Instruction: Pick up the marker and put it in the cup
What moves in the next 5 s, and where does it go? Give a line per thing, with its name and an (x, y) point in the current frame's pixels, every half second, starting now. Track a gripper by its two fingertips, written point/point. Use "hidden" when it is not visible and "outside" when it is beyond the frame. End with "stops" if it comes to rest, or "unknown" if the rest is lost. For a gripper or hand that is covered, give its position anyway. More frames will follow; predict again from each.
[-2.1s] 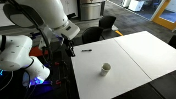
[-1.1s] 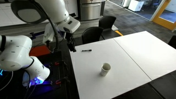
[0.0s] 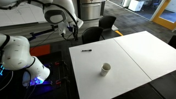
gripper: (78, 41)/(76, 35) (80, 42)/(78, 36) (80, 44)/(80, 39) (81, 45)/(80, 39) (82, 45)/(81, 39) (83, 46)/(83, 41) (85, 47)/(85, 42) (87, 50)/(86, 45) (89, 51)/(87, 46) (89, 51)/(88, 47) (90, 52)/(89, 48)

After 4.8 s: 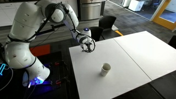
black marker: (87, 51) (87, 51) (87, 50) (88, 48) (91, 47) (94, 47) (98, 46) (102, 47) (105, 47) (109, 45) (112, 45)
gripper: (90, 51)/(88, 48) (90, 51)/(89, 49) (89, 50)/(89, 49) (90, 48)/(90, 47) (94, 46)/(94, 46) (96, 47)/(96, 46) (100, 47)/(100, 46) (104, 47)/(105, 46) (107, 47)/(108, 46) (111, 44)/(112, 43) (114, 45)/(115, 44)

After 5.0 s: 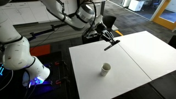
black marker: (112, 45) (116, 49) (116, 50) (114, 54) (112, 58) (110, 61) (109, 64) (110, 64) (111, 64) (107, 69) (105, 71)
gripper: (114, 45)/(115, 44) (119, 49)/(119, 48) (118, 49)/(119, 49) (116, 52)/(117, 51) (112, 57)/(113, 56) (110, 62)/(112, 61) (109, 65)/(110, 64) (110, 65)/(111, 63) (112, 65)/(113, 64) (110, 65)/(113, 62) (109, 62)/(113, 57)

